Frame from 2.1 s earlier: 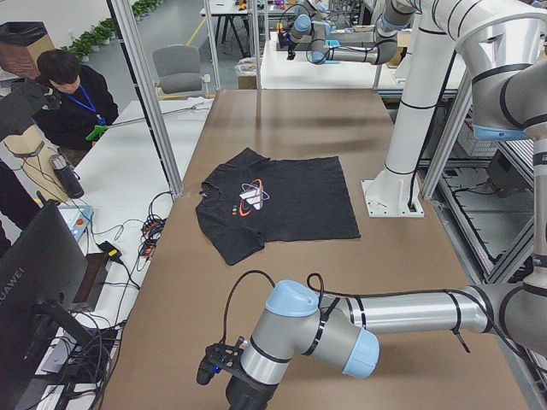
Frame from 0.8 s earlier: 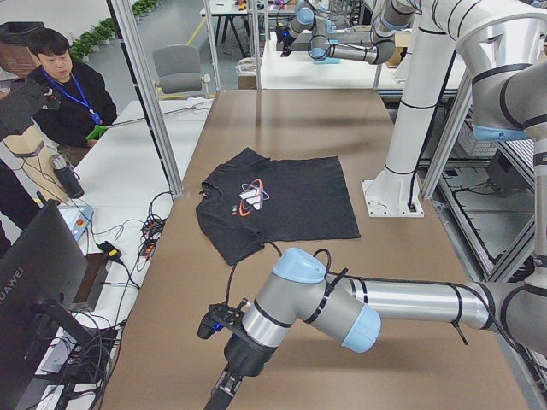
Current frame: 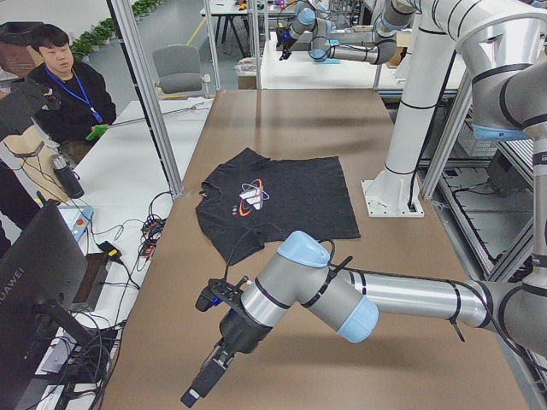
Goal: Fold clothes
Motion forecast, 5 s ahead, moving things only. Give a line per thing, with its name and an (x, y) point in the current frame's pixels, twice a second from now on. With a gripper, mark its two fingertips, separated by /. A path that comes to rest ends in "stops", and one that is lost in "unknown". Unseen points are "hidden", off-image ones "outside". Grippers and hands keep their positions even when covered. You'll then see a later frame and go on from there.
left gripper: (183, 401)/(190, 407) (167, 369)/(173, 375) (154, 339)/(159, 344) (171, 316)/(176, 320) (189, 293)/(194, 297) (206, 271)/(211, 273) (215, 274)/(221, 277) (217, 272)/(222, 275) (219, 270)/(224, 273) (220, 267)/(225, 269) (220, 255)/(224, 257)
right gripper: (279, 60)/(285, 60) (268, 72)/(273, 71) (258, 84)/(263, 83) (255, 98)/(261, 97) (252, 112)/(258, 110) (250, 126)/(256, 123) stops

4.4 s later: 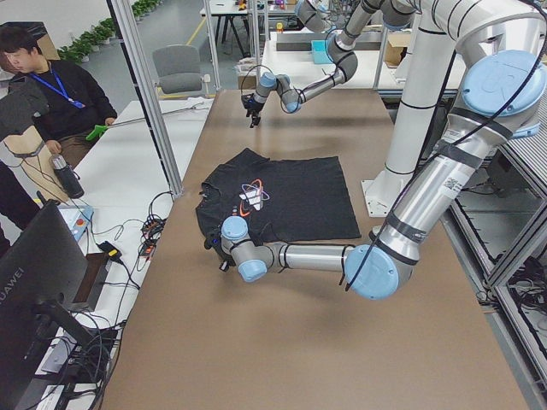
left gripper: (220, 269)/(226, 272) (220, 258)/(224, 260) (220, 246)/(224, 248) (228, 228)/(230, 230) (235, 210)/(237, 212) (241, 197)/(243, 198) (242, 198)/(245, 200) stops
right gripper: (250, 127)/(257, 125) (250, 127)/(257, 125) (250, 127)/(257, 125) (251, 129)/(258, 126) (252, 130)/(258, 127) (252, 131)/(257, 128) (249, 132)/(255, 129) (247, 136)/(252, 133) (245, 145)/(250, 144) (244, 150)/(249, 150) (244, 151)/(248, 151)

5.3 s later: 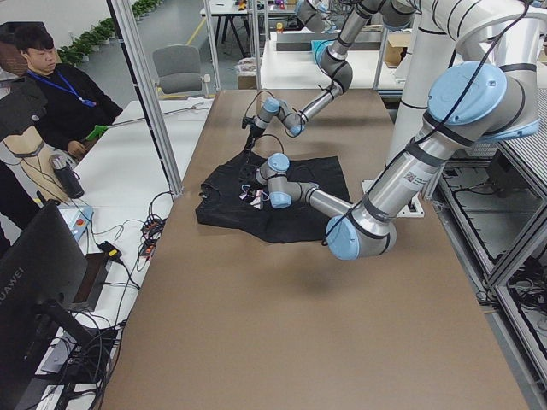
left gripper: (244, 198)/(248, 201) (241, 198)/(246, 200) (239, 198)/(244, 200) (234, 200)/(240, 202) (230, 203)/(236, 204) (230, 203)/(236, 205) (230, 203)/(236, 205) (248, 209)/(255, 210) (270, 216)/(279, 216) (292, 224)/(303, 222) (336, 231)/(347, 230)
right gripper: (244, 151)/(248, 152) (243, 148)/(246, 149) (241, 146)/(244, 147) (244, 155)/(247, 156) (245, 163)/(248, 164) (242, 166)/(245, 167) (239, 169)/(242, 170) (255, 163)/(258, 164) (274, 155)/(277, 156) (294, 146)/(297, 147) (312, 147)/(316, 148)

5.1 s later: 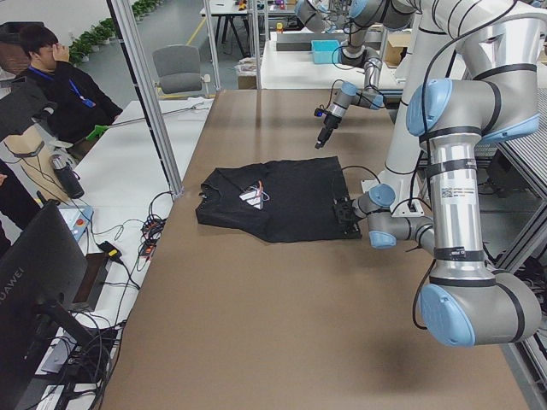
left gripper: (345, 233)/(356, 231) (356, 238)/(366, 238) (366, 243)/(376, 245) (363, 240)/(372, 243) (359, 237)/(367, 239) (359, 237)/(365, 239) (359, 236)/(363, 238) stops
right gripper: (315, 148)/(320, 149) (317, 147)/(321, 149) (319, 147)/(323, 149) (319, 147)/(323, 149) (319, 147)/(323, 149) (319, 147)/(323, 149) (320, 148)/(324, 149) (321, 148)/(325, 149) (324, 152)/(328, 152) (329, 156)/(332, 157) (332, 155)/(334, 156)

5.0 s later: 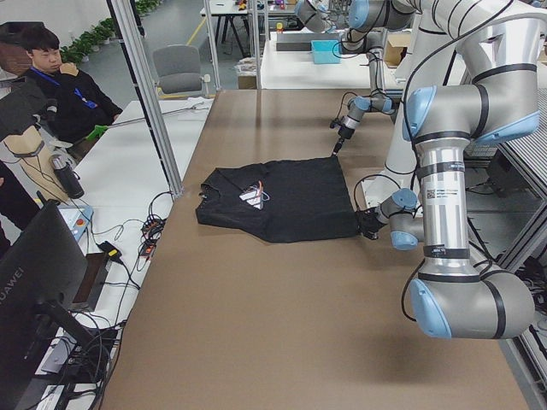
black T-shirt: (279, 200) (279, 200) (279, 200) (276, 198) (273, 196) (269, 195) (272, 189) (287, 190) (297, 194) (291, 196) (285, 198)
left gripper: (359, 233)/(362, 235) (359, 233)/(362, 234) (358, 231)/(360, 233) (346, 222)/(349, 224) (335, 213)/(338, 214) (324, 203)/(327, 205) (329, 183)/(332, 184) (336, 173)/(338, 174) (331, 177)/(333, 178) (307, 192)/(310, 193) (284, 199)/(287, 201)
right gripper: (332, 155)/(334, 156) (334, 155)/(336, 156) (335, 154)/(338, 155) (331, 148)/(334, 149) (327, 142)/(329, 143) (322, 136)/(325, 137) (335, 133)/(338, 133) (346, 127)/(349, 127) (341, 124)/(344, 124) (312, 128)/(315, 129) (295, 133)/(297, 133)

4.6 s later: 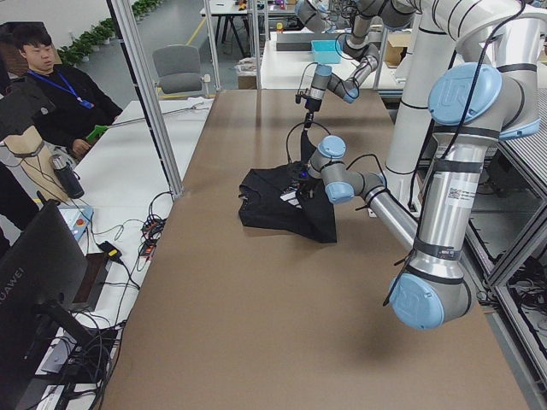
black T-shirt: (289, 196) (283, 198) (277, 200) (272, 202) (270, 206) (270, 206) (270, 206) (270, 206) (269, 207) (268, 208) (259, 209)
left gripper: (301, 196)/(303, 197) (278, 201)/(281, 203) (254, 206)/(258, 208) (239, 213)/(244, 214) (235, 221)/(246, 220) (254, 243)/(262, 243) (273, 260)/(279, 261) (283, 262)/(289, 263) (283, 260)/(288, 262) (283, 259)/(287, 261) (242, 249)/(246, 251)
right gripper: (304, 129)/(307, 130) (292, 134)/(294, 135) (279, 139)/(281, 140) (268, 144)/(270, 145) (261, 148)/(264, 149) (267, 150)/(270, 151) (271, 151)/(275, 152) stops

